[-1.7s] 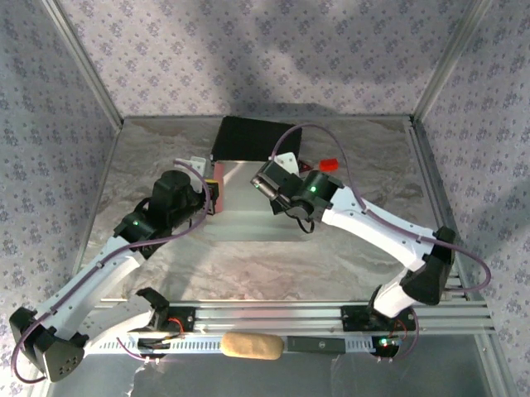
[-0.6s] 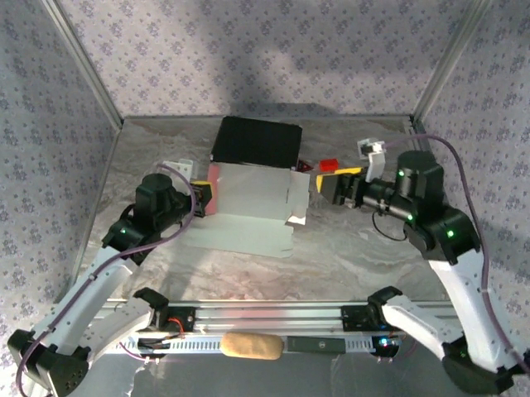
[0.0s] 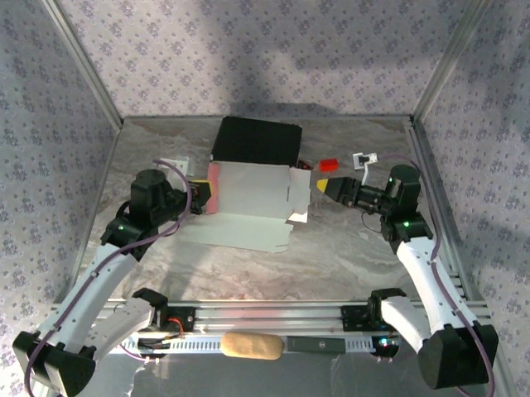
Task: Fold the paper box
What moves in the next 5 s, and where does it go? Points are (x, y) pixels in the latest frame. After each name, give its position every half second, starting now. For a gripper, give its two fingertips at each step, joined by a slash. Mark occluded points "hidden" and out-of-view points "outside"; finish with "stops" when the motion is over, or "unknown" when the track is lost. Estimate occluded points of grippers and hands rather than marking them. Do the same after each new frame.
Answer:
pink and white paper box: (250, 207) (250, 207) (246, 207) (243, 207) (242, 207) (242, 208) (246, 208) (248, 208) (251, 208) (256, 212) (265, 215)
robot's left gripper: (211, 184)/(211, 184) (211, 184)/(211, 184) (211, 183)/(211, 183) (212, 183)/(212, 183) (213, 184)/(213, 184) (215, 183)/(215, 183) (216, 184)/(216, 184) (218, 184)/(218, 184) (219, 185)/(219, 185) (221, 186)/(221, 186) (227, 190)/(227, 190)
robot's right gripper: (317, 184)/(321, 185) (309, 190)/(311, 190) (296, 193)/(300, 192) (287, 194)/(293, 192) (284, 196)/(291, 193) (284, 198)/(291, 194) (285, 199)/(290, 194) (281, 197)/(289, 194) (283, 196)/(291, 194) (288, 195)/(297, 193) (294, 194)/(304, 192)

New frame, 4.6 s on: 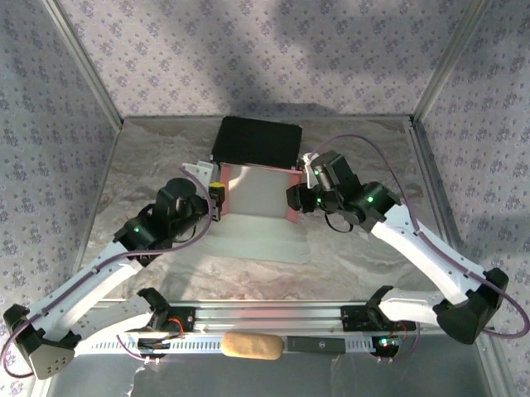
pink and white paper box: (258, 213) (267, 215) (271, 215) (276, 216) (280, 216) (278, 216) (278, 217) (277, 218) (277, 219) (271, 220) (266, 220)
robot's left gripper: (223, 187)/(223, 187) (227, 190)/(227, 190) (232, 190)/(232, 190) (240, 190)/(240, 190) (240, 190)/(240, 190) (238, 188)/(238, 188) (239, 189)/(239, 189) (239, 189)/(239, 189) (240, 191)/(240, 191) (232, 190)/(235, 190) (231, 193)/(238, 196)
robot's right gripper: (289, 195)/(299, 193) (295, 194)/(304, 192) (304, 190)/(306, 190) (312, 189)/(313, 189) (312, 191)/(313, 191) (308, 191)/(312, 191) (307, 193)/(313, 193) (307, 195)/(315, 195) (308, 199)/(309, 199) stops

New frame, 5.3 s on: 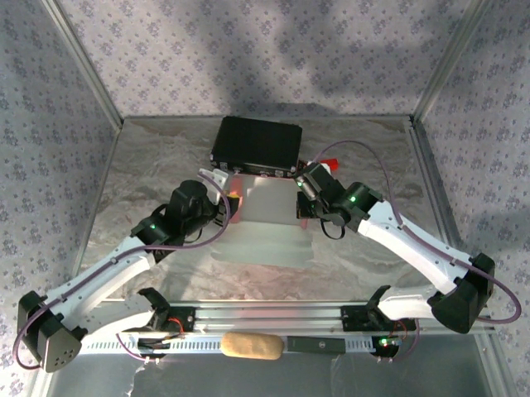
robot's left gripper: (226, 192)/(236, 197) (223, 191)/(235, 196) (230, 195)/(240, 201) (230, 196)/(239, 202) (230, 198)/(239, 206) (224, 197)/(232, 204) (215, 196)/(226, 202) (219, 200)/(228, 204) (223, 198)/(233, 203) (230, 202)/(237, 205) (237, 202)/(237, 202)

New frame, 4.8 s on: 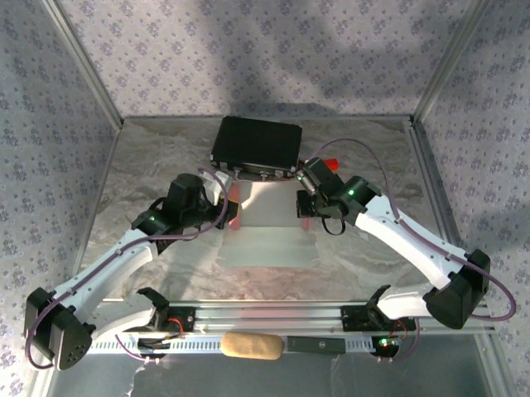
robot's left gripper: (235, 203)/(238, 205) (240, 199)/(240, 200) (239, 193)/(240, 193) (240, 194)/(244, 196) (236, 198)/(245, 203) (237, 198)/(237, 198) (239, 198)/(248, 202) (236, 198)/(249, 204) (228, 195)/(240, 201) (226, 193)/(235, 198) (222, 201)/(233, 206)

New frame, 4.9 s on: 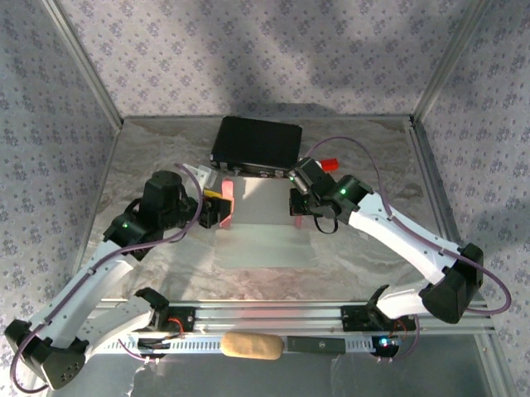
robot's left gripper: (222, 198)/(232, 203) (214, 201)/(225, 206) (213, 199)/(225, 202) (223, 199)/(231, 201) (231, 202)/(233, 202) (231, 199)/(233, 200) (230, 196)/(238, 199) (223, 193)/(233, 197) (228, 195)/(228, 195) (225, 196)/(225, 196) (223, 195)/(223, 195)

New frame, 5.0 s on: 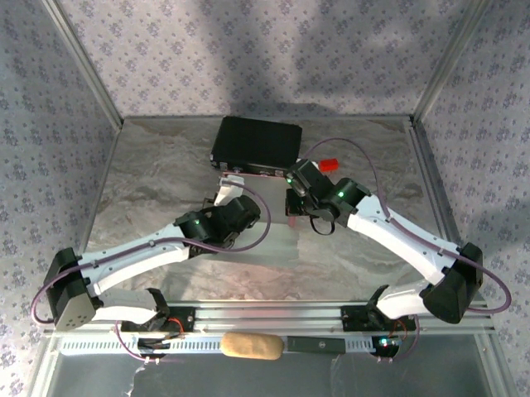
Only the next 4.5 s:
robot's left gripper: (223, 195)/(223, 195) (224, 198)/(226, 199) (224, 198)/(224, 198) (221, 194)/(221, 194) (219, 196)/(220, 196) (208, 191)/(220, 193) (211, 192)/(221, 194) (205, 192)/(222, 195) (207, 198)/(222, 201) (220, 198)/(221, 198)

